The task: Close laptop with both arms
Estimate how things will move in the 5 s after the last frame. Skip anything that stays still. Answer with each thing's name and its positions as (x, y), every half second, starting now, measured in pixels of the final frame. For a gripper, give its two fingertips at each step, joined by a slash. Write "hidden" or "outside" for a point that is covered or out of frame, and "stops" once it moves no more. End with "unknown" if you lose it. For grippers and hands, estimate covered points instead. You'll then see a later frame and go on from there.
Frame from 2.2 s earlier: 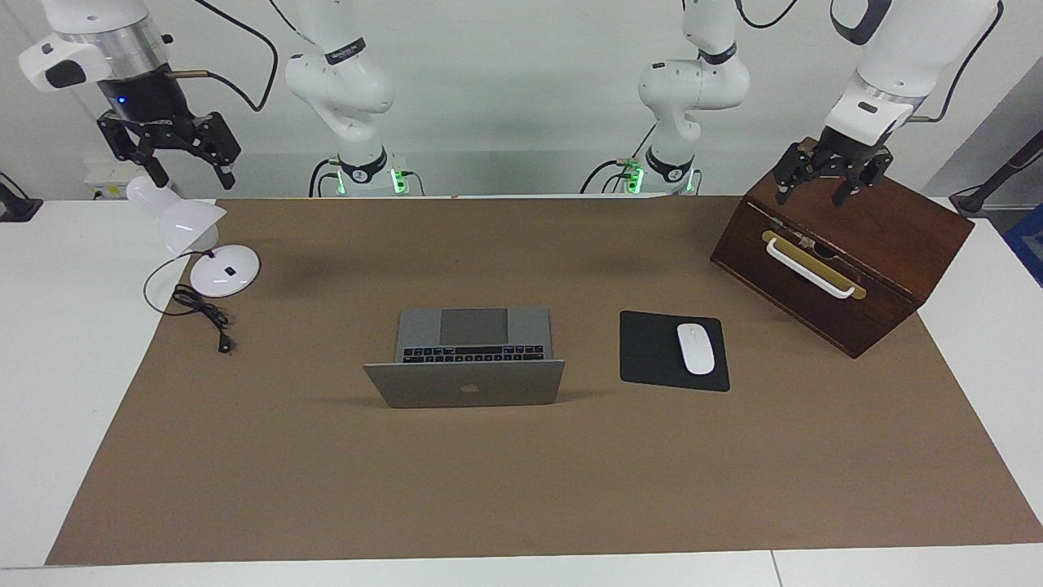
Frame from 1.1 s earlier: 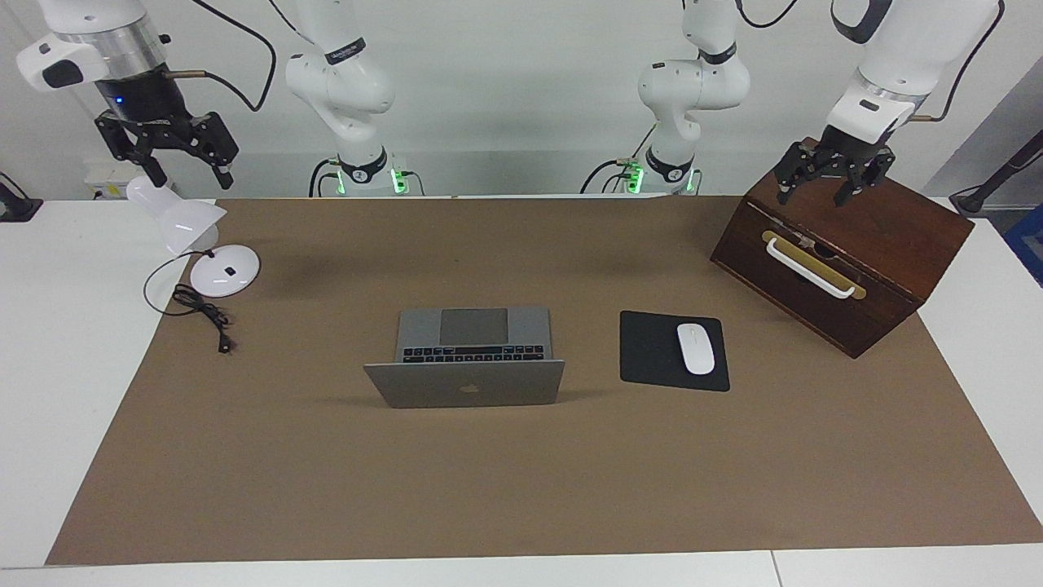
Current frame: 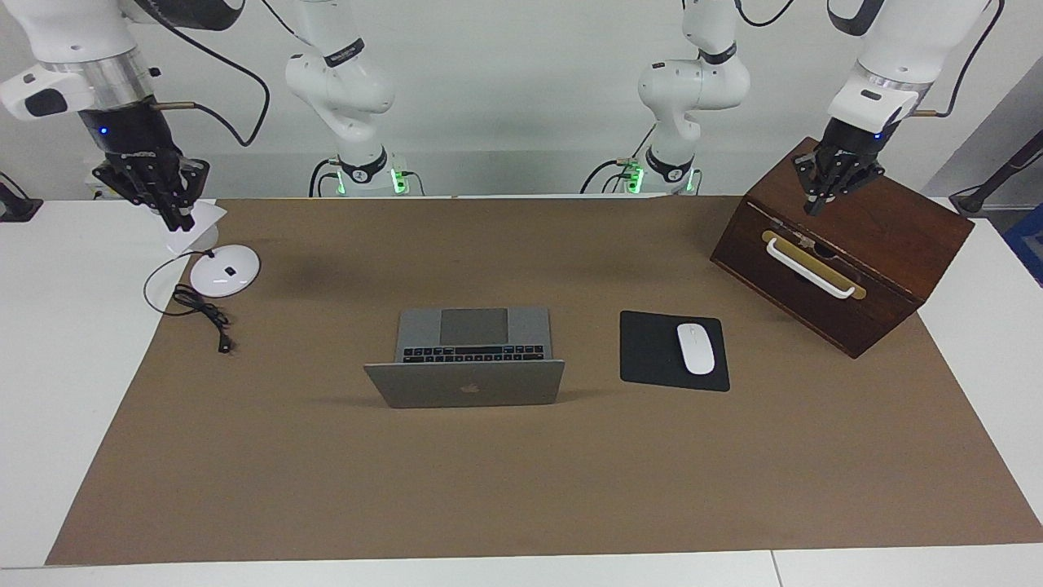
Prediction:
robot's left gripper: (812, 210)/(813, 210) (781, 229)/(781, 229) (720, 248)/(720, 249) (672, 248)/(673, 248) (634, 253)/(634, 253) (597, 268)/(597, 268) (568, 292)/(569, 292) (559, 300)/(560, 300) (551, 312)/(551, 312) (542, 314)/(543, 314) (537, 320)/(537, 321)
robot's right gripper: (175, 228)/(189, 229) (163, 270)/(164, 270) (164, 363)/(164, 363) (240, 438)/(240, 438) (328, 434)/(329, 434) (372, 419)/(373, 419) (394, 400)/(395, 400) (407, 390)/(407, 390) stops

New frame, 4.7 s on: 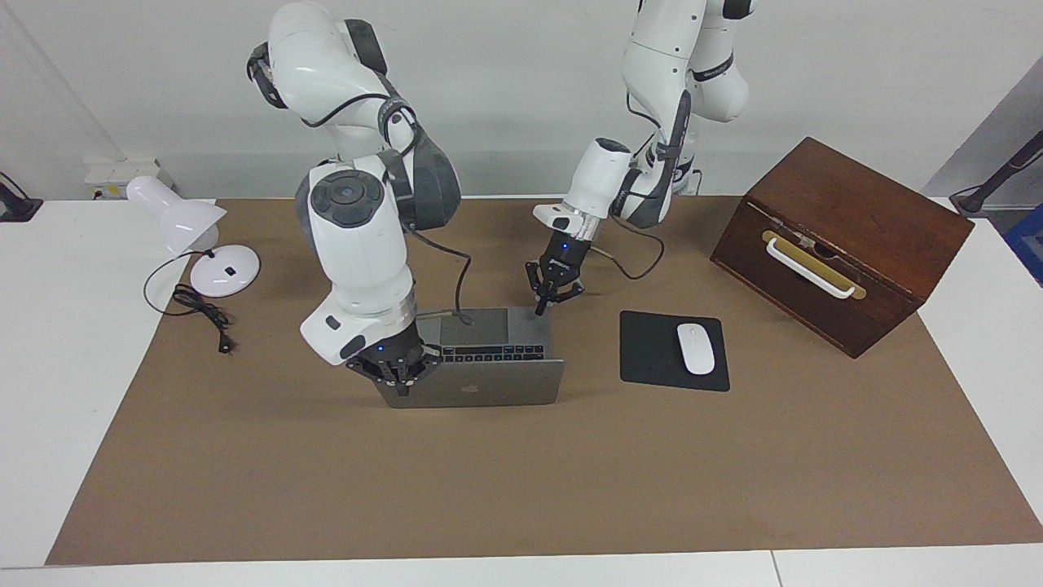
robot's right gripper: (403, 391)/(403, 391) (409, 389)/(410, 389) (443, 378)/(443, 378) (466, 366)/(466, 366) (453, 349)/(454, 349) (450, 353)/(450, 353) (457, 364)/(457, 364) (460, 371)/(461, 371) stops

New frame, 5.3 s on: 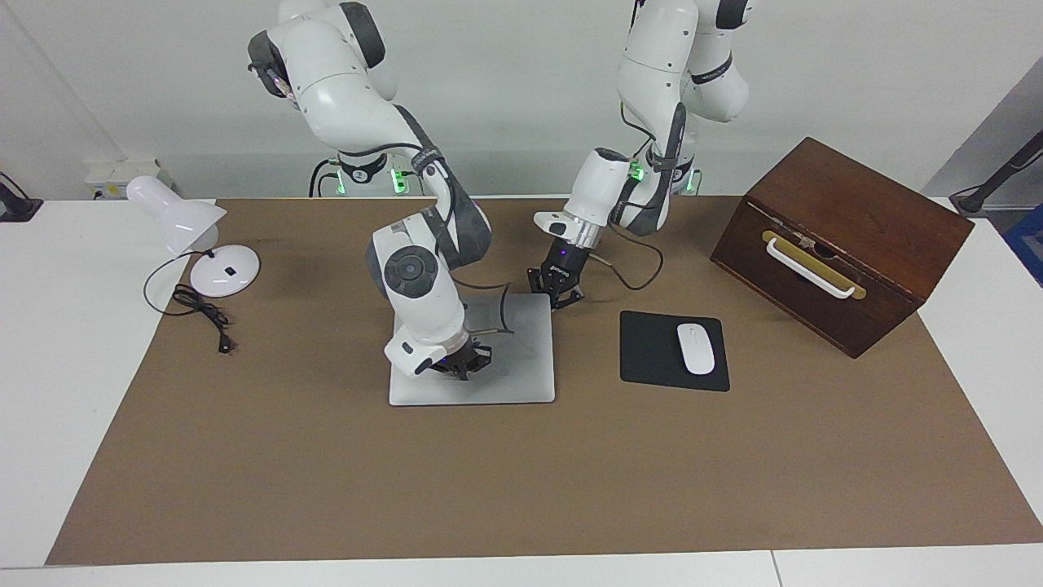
robot's left gripper: (539, 322)/(540, 323) (539, 322)/(540, 323) (542, 324)/(542, 325) (549, 324)/(549, 324) (561, 301)/(561, 301) (571, 272)/(571, 272) (595, 234)/(595, 235) (652, 228)/(652, 229) (694, 219)/(725, 224) (749, 216)/(802, 217) (791, 208)/(846, 205)
robot's right gripper: (464, 377)/(464, 376) (466, 375)/(467, 375) (429, 325)/(430, 325) (335, 292)/(335, 292) (224, 272)/(273, 267) (189, 272)/(256, 270) (198, 283)/(261, 282) (201, 276)/(264, 275) (213, 261)/(275, 261) (254, 246)/(316, 243) (296, 242)/(358, 232)

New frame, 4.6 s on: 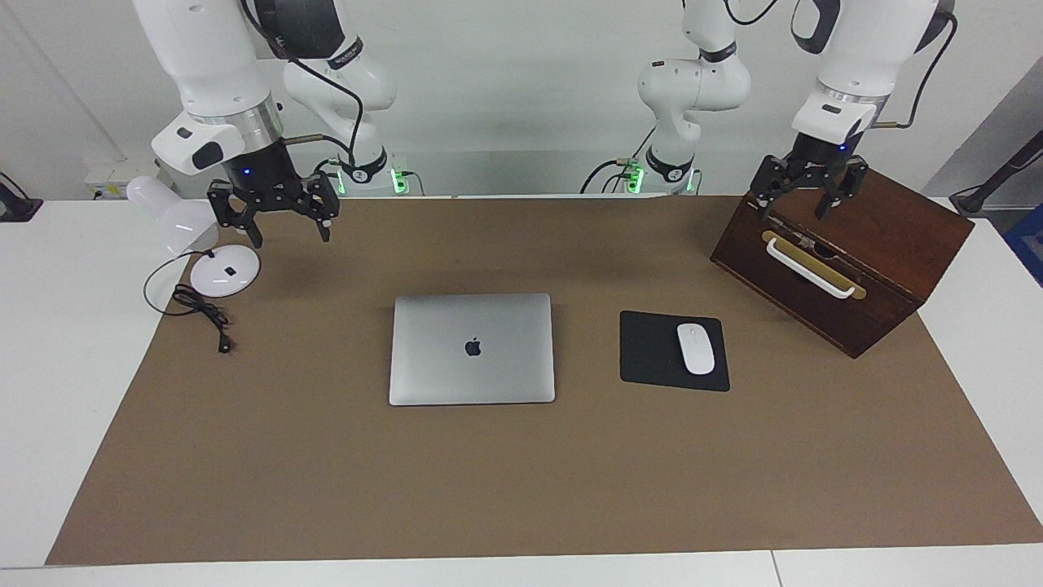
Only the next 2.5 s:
robot's left gripper: (766, 216)/(819, 215) (797, 201)/(853, 198) (817, 198)/(871, 193) (800, 229)/(853, 224) stops
robot's right gripper: (262, 244)/(324, 239) (302, 240)/(363, 230) (277, 237)/(339, 233) (269, 237)/(332, 234) stops

